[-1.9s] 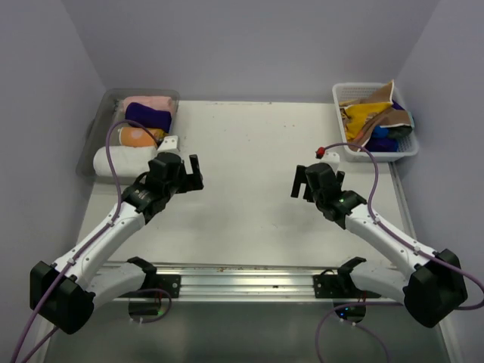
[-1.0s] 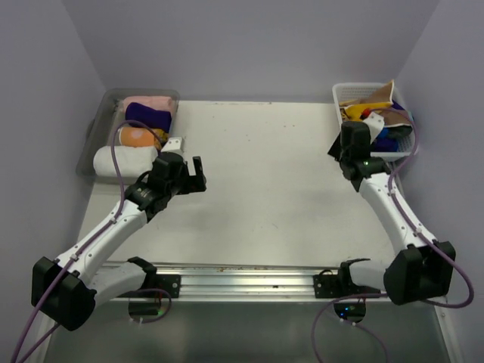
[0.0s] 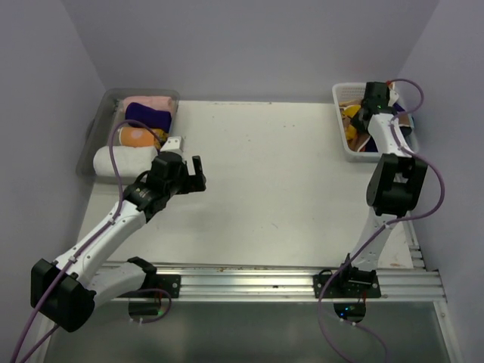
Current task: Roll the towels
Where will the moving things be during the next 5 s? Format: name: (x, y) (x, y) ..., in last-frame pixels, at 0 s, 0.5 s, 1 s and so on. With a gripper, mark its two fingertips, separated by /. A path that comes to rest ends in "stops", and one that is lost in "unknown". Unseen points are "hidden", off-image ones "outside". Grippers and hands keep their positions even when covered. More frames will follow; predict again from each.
orange and brown towel: (380, 128) (376, 133) (372, 138) stops
robot's right gripper: (358, 127)/(358, 127) (377, 97)/(377, 98) (364, 111)/(365, 111) (368, 93)/(371, 95) (369, 114)/(380, 121) (366, 108)/(381, 118) (372, 96)/(385, 105) (372, 106)/(390, 117) (379, 107)/(386, 112) (375, 105)/(388, 114) (381, 111)/(381, 111)

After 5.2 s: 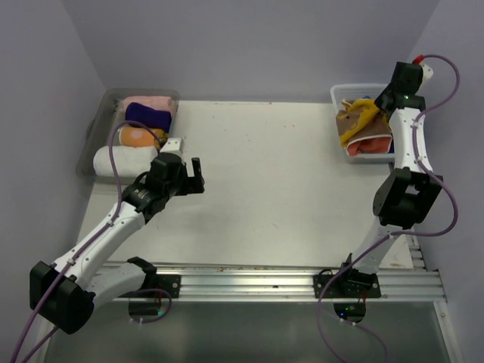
yellow bear towel: (361, 120) (367, 99) (355, 95) (267, 169) (251, 214) (250, 216) (236, 192) (235, 191) (236, 190) (238, 186) (239, 180)
robot's left gripper: (177, 182)/(203, 181) (177, 183)/(203, 181) (176, 182)/(203, 180) (173, 166)/(201, 163) (208, 202)/(231, 204) (224, 223)/(224, 223) (208, 172)/(208, 172) (193, 208)/(210, 206) (202, 218)/(210, 216) (208, 162)/(208, 162) (208, 151)/(208, 151)
robot's right gripper: (385, 104)/(385, 104) (411, 48)/(411, 48) (361, 38)/(361, 38) (280, 118)/(285, 119) (288, 167)/(302, 169) (294, 187)/(308, 190) (292, 202)/(305, 205) (288, 205)/(302, 208) (287, 202)/(301, 205) (283, 202)/(298, 205) (251, 209)/(268, 209)

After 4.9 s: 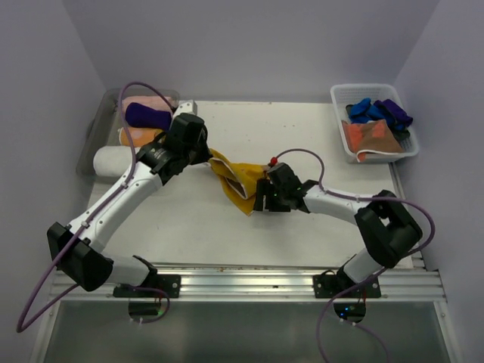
yellow bear towel: (239, 180) (241, 178) (246, 176) (261, 174) (261, 177) (260, 178) (260, 175) (265, 180) stops
robot's left gripper: (208, 151)/(208, 151) (208, 151)/(208, 151) (195, 144)/(195, 144) (186, 145)/(186, 145) (193, 166)/(193, 166) (194, 166)/(194, 166) (194, 166)/(194, 166) (191, 166)/(191, 166) stops
robot's right gripper: (254, 208)/(271, 209) (250, 205)/(252, 204) (302, 181)/(302, 181) (325, 161)/(325, 161) (301, 180)/(315, 182) (294, 202)/(307, 208) (303, 189)/(303, 190) (320, 192)/(332, 195) (312, 205)/(323, 211) (311, 205)/(313, 206) (319, 202)/(319, 202)

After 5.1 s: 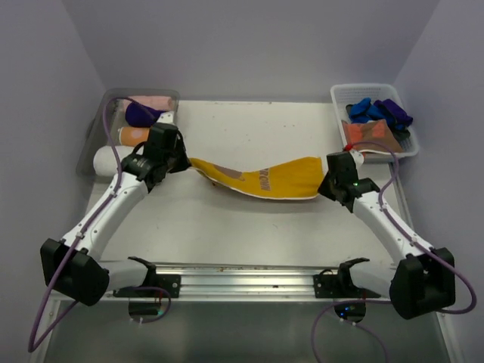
yellow bear towel: (262, 179) (261, 156) (261, 180) (258, 204) (258, 197) (258, 198) (259, 201) stops
robot's left gripper: (188, 160)/(188, 160) (172, 123)/(172, 123) (162, 158)/(162, 158) (181, 168)/(181, 168) (187, 165)/(187, 165) (185, 185)/(185, 185) (185, 202)/(185, 202) (186, 206)/(186, 206) (182, 202)/(192, 199) (209, 192)/(211, 191) (210, 197)/(211, 197)
robot's right gripper: (323, 189)/(324, 190) (348, 149)/(349, 150) (368, 175)/(369, 175) (338, 184)/(339, 185) (320, 168)/(321, 168) (329, 191)/(329, 191) (328, 207)/(329, 208) (327, 209)/(328, 210) (323, 203)/(337, 208) (321, 192)/(324, 193) (319, 197)/(321, 198)

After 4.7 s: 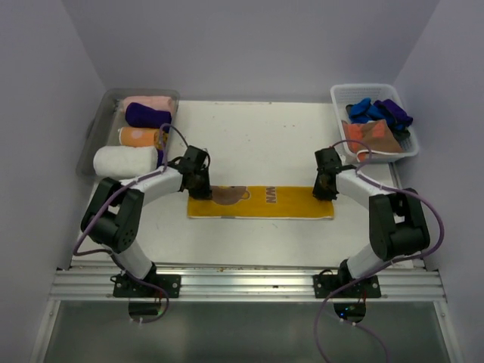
yellow bear towel: (260, 202) (260, 202) (260, 202) (262, 202) (264, 201) (265, 199) (257, 200) (250, 201) (248, 201) (246, 202) (243, 203)
robot's left gripper: (210, 197)/(211, 197) (210, 192)/(212, 192) (207, 191)/(209, 191) (204, 192)/(205, 192) (201, 201)/(202, 200) (213, 199)/(214, 198) (216, 198)/(217, 198) (217, 198)/(218, 198) (217, 198)/(218, 198) (216, 199)/(217, 199) (207, 189)/(210, 188)
robot's right gripper: (319, 197)/(322, 198) (321, 195)/(330, 197) (322, 202)/(335, 206) (327, 202)/(327, 202) (335, 197)/(336, 197) (310, 183)/(310, 183) (253, 186)/(254, 186) (230, 190)/(230, 190) (223, 196)/(224, 196) (217, 197)/(228, 196) (253, 180)/(259, 181)

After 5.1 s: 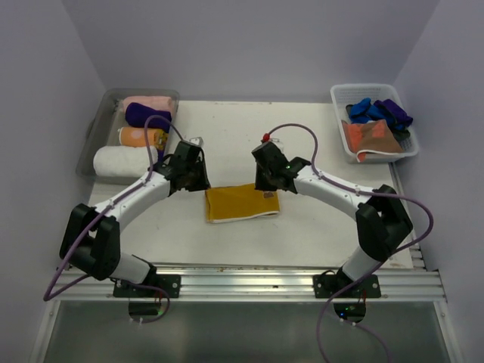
yellow bear towel: (242, 203) (242, 203) (243, 202) (246, 200) (248, 202) (248, 202) (249, 201) (250, 199) (249, 199) (249, 193) (252, 192)
robot's left gripper: (207, 187)/(210, 187) (206, 194)/(217, 193) (211, 198)/(212, 198) (216, 190)/(216, 190) (210, 193)/(220, 192) (220, 186)/(220, 186) (221, 192)/(221, 192) (224, 189)/(224, 189) (245, 172)/(245, 172) (244, 157)/(253, 157) (243, 188)/(243, 188)
robot's right gripper: (257, 186)/(261, 186) (263, 187)/(275, 188) (271, 192)/(274, 192) (278, 193)/(278, 193) (279, 195)/(288, 195) (280, 209)/(280, 209) (280, 198)/(280, 198) (279, 188)/(279, 188) (277, 217)/(277, 217) (274, 211)/(275, 211) (274, 205)/(275, 205)

